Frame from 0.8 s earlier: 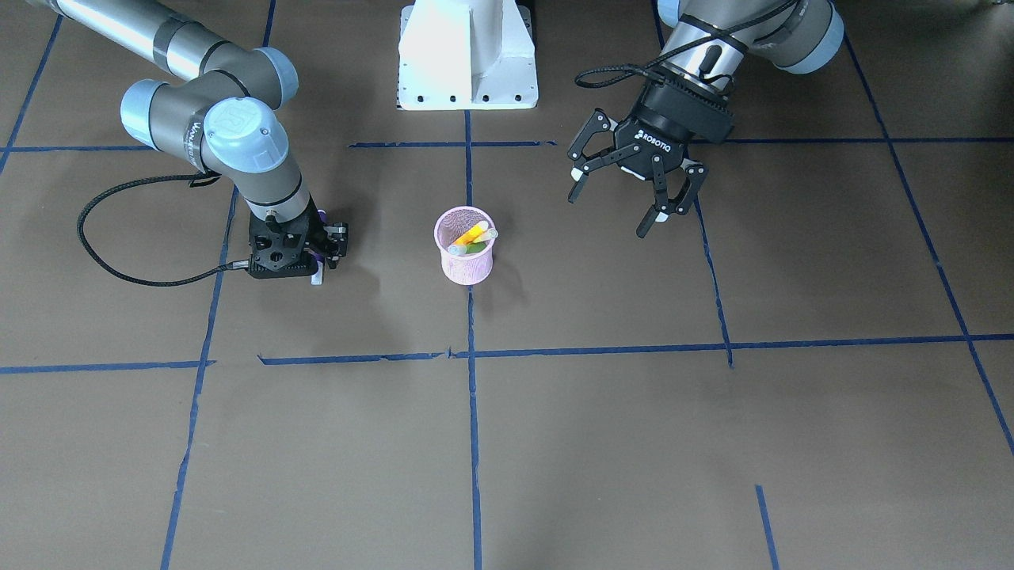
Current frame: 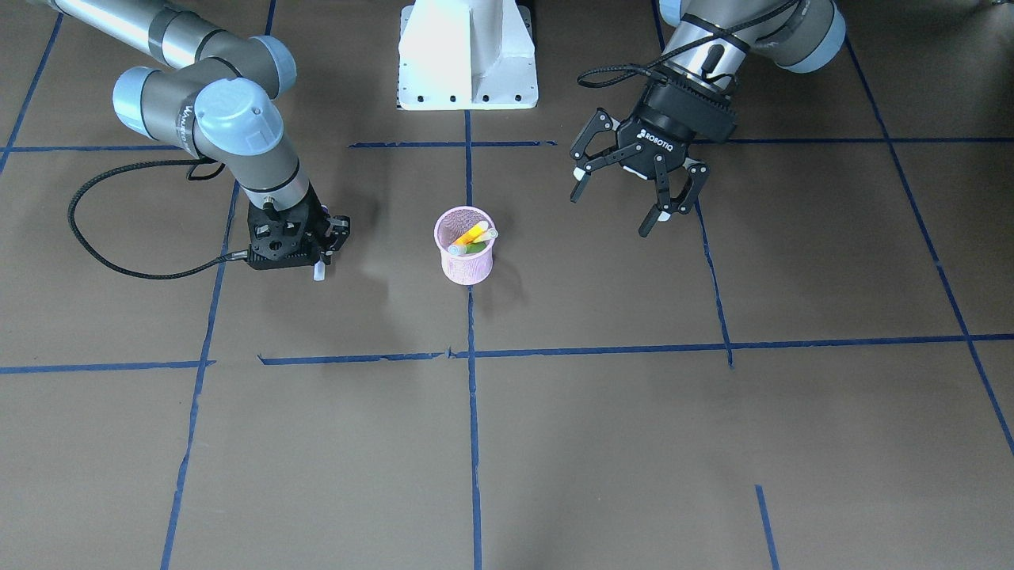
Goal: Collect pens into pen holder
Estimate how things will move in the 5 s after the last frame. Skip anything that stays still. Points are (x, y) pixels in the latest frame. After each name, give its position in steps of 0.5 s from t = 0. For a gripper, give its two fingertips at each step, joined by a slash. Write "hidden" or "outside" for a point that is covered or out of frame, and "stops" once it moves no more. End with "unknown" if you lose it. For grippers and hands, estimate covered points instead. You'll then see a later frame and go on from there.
purple highlighter pen: (320, 249) (350, 228) (381, 206) (411, 195) (439, 209) (451, 215) (454, 217) (458, 229) (465, 246) stops
robot's left gripper: (639, 234)/(576, 203) (659, 239)/(598, 212) (720, 245)/(658, 223) (801, 252)/(736, 231) (823, 260)/(760, 242) (827, 263)/(764, 246) (826, 265)/(764, 248) (826, 266)/(764, 249) (829, 267)/(766, 251) (888, 264)/(823, 247) (1007, 246)/(938, 234)
robot's right gripper: (327, 261)/(317, 262) (342, 245)/(330, 247) (386, 236)/(373, 240) (431, 214)/(418, 218) (458, 230)/(445, 234) (467, 239)/(456, 243) (467, 238)/(455, 242) (473, 234)/(450, 242) (495, 210)/(438, 231) (456, 214)/(391, 236) (271, 241)/(193, 265)

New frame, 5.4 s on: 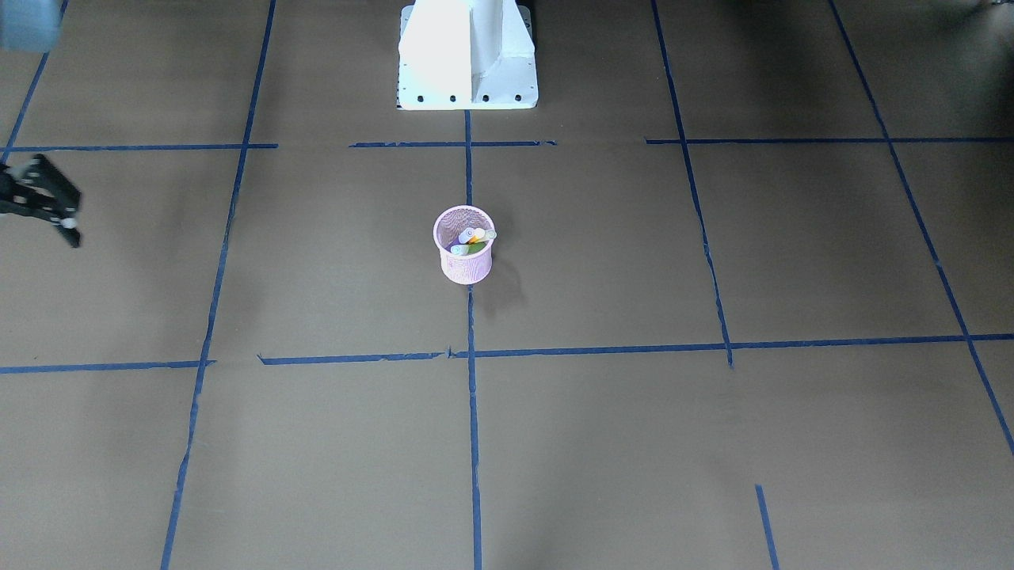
robot's right gripper: (76, 245)/outside outside outside outside outside outside stops

